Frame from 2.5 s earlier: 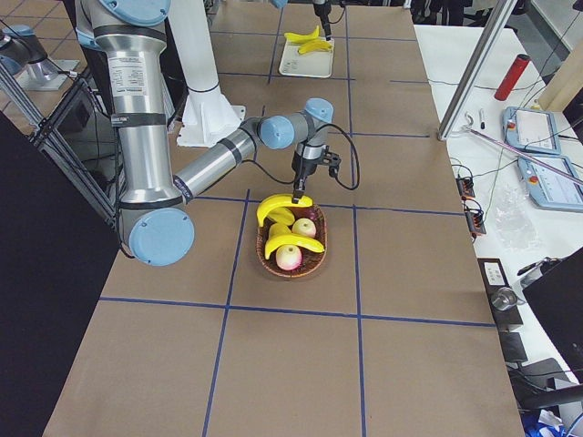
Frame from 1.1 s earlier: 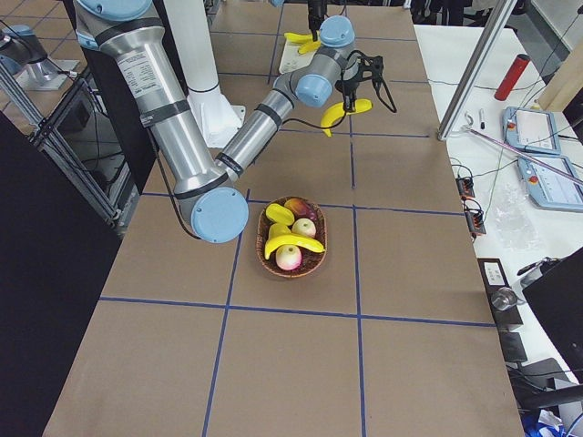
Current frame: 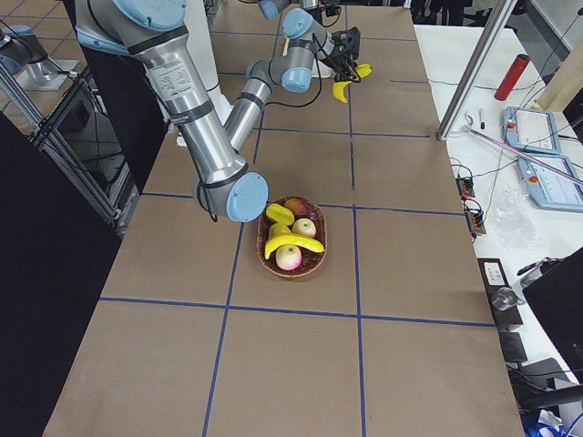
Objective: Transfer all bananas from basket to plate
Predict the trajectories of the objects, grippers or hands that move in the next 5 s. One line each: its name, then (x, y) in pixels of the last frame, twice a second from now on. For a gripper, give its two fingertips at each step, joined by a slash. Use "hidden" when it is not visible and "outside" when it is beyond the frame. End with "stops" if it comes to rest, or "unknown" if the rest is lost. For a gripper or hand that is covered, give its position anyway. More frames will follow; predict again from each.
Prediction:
yellow banana: (350, 80) (349, 72) (348, 64) (347, 59) (345, 57) (344, 55) (341, 54) (340, 52) stops
robot's left gripper: (314, 57)/(322, 58) (311, 60)/(322, 59) (314, 58)/(331, 53) (325, 60)/(345, 52) (327, 61)/(349, 52) (327, 62)/(349, 53) (326, 65)/(347, 56) (328, 66)/(344, 60) (331, 63)/(342, 59) (333, 63)/(344, 58) (339, 58)/(350, 54)
robot's right gripper: (356, 68)/(355, 78) (354, 60)/(353, 70) (353, 53)/(352, 63) (348, 47)/(347, 58) (348, 44)/(347, 55) (347, 44)/(346, 54) (345, 41)/(344, 52) (342, 40)/(341, 51) (341, 38)/(340, 51) (338, 28)/(336, 54) (332, 33)/(331, 59)

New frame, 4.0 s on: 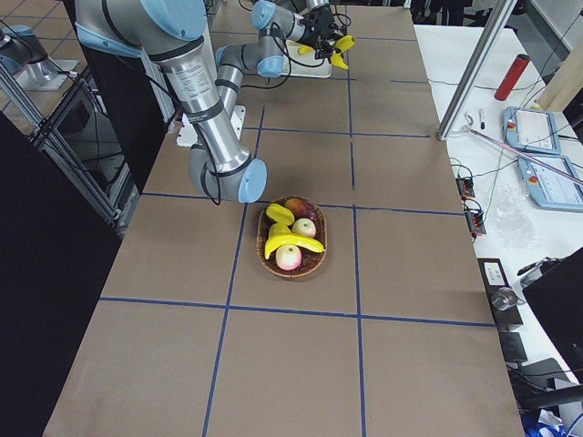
yellow banana: (341, 50) (339, 50) (338, 50) (336, 50) (331, 48) (325, 45) (319, 43) (317, 46) (315, 50) (313, 55) (312, 56)
robot's left gripper: (331, 63)/(342, 59) (332, 63)/(343, 58) (340, 58)/(350, 54) (330, 56)/(339, 54) (324, 52)/(331, 52) (320, 42)/(324, 44) (320, 41)/(323, 44) (318, 46)/(321, 49) (317, 49)/(319, 52) (313, 44)/(318, 50) (312, 38)/(317, 43)
robot's right gripper: (341, 39)/(340, 51) (338, 29)/(336, 54) (332, 32)/(332, 58) (334, 51)/(333, 75) (331, 83)/(333, 103) (322, 119)/(325, 138) (317, 145)/(319, 164) (316, 152)/(317, 173) (316, 155)/(317, 175) (315, 164)/(315, 184) (311, 185)/(313, 206)

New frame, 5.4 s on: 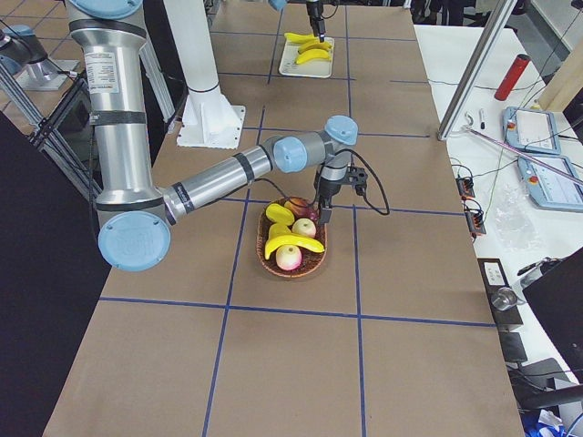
yellow banana: (292, 243) (292, 243) (292, 243) (292, 243) (292, 243) (292, 242) (295, 218) (299, 192) (314, 158) (347, 113) (356, 91)
robot's left gripper: (316, 37)/(321, 42) (318, 37)/(324, 42) (319, 37)/(325, 41) (319, 36)/(325, 41) (319, 36)/(325, 41) (320, 36)/(325, 41) (320, 36)/(325, 40) (320, 36)/(325, 40) (322, 39)/(328, 43) (319, 49)/(330, 50) (317, 56)/(331, 53)
robot's right gripper: (319, 202)/(320, 224) (324, 224)/(324, 248) (322, 236)/(321, 260) (320, 233)/(318, 257) (316, 234)/(315, 258) (314, 237)/(313, 254) (313, 235)/(312, 246) (316, 206)/(314, 218) (346, 146)/(345, 158) (378, 96)/(378, 107) (376, 72)/(376, 83)

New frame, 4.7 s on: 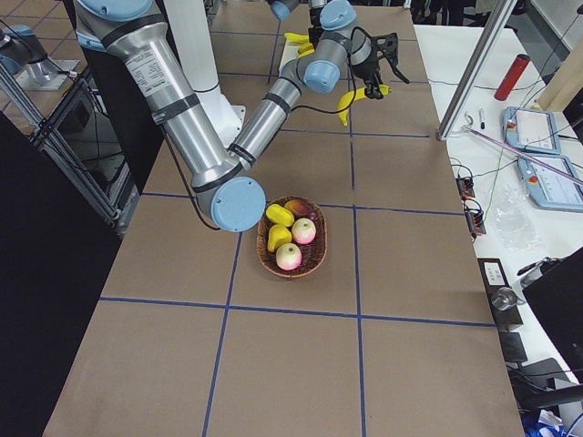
yellow banana: (358, 98) (354, 87) (351, 75) (347, 65) (342, 63) (337, 61) (332, 59) (332, 58) (333, 57) stops
robot's left gripper: (318, 53)/(330, 53) (319, 57)/(333, 52) (323, 61)/(341, 50) (325, 61)/(346, 49) (318, 68)/(340, 58) (317, 69)/(339, 59) (319, 69)/(340, 59) (321, 69)/(339, 61) (326, 68)/(336, 63) (327, 67)/(338, 62) (337, 63)/(346, 59)
robot's right gripper: (380, 87)/(380, 98) (374, 66)/(374, 78) (370, 52)/(369, 64) (364, 48)/(363, 60) (361, 47)/(360, 58) (352, 44)/(352, 55) (345, 41)/(344, 52) (341, 38)/(341, 50) (339, 34)/(339, 52) (336, 27)/(335, 53) (327, 31)/(329, 56)

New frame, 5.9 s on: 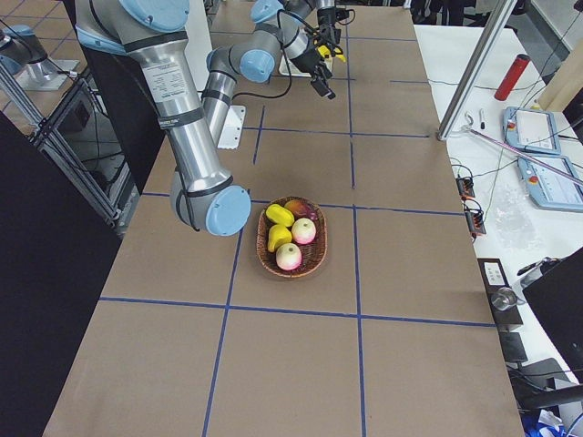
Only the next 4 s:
yellow banana: (331, 51) (325, 51) (319, 54) (312, 58) (309, 61) stops
robot's left gripper: (327, 59)/(333, 57) (325, 52)/(329, 52) (318, 51)/(321, 53) (314, 57)/(316, 59) (311, 52)/(314, 57) (321, 32)/(324, 37) (327, 5)/(327, 13) outside outside
robot's right gripper: (331, 77)/(333, 96) (330, 121)/(335, 138) (333, 153)/(339, 175) (332, 164)/(336, 186) (329, 174)/(332, 197) (321, 187)/(323, 211) (309, 203)/(311, 230) (302, 251)/(304, 281) (305, 277)/(305, 309)

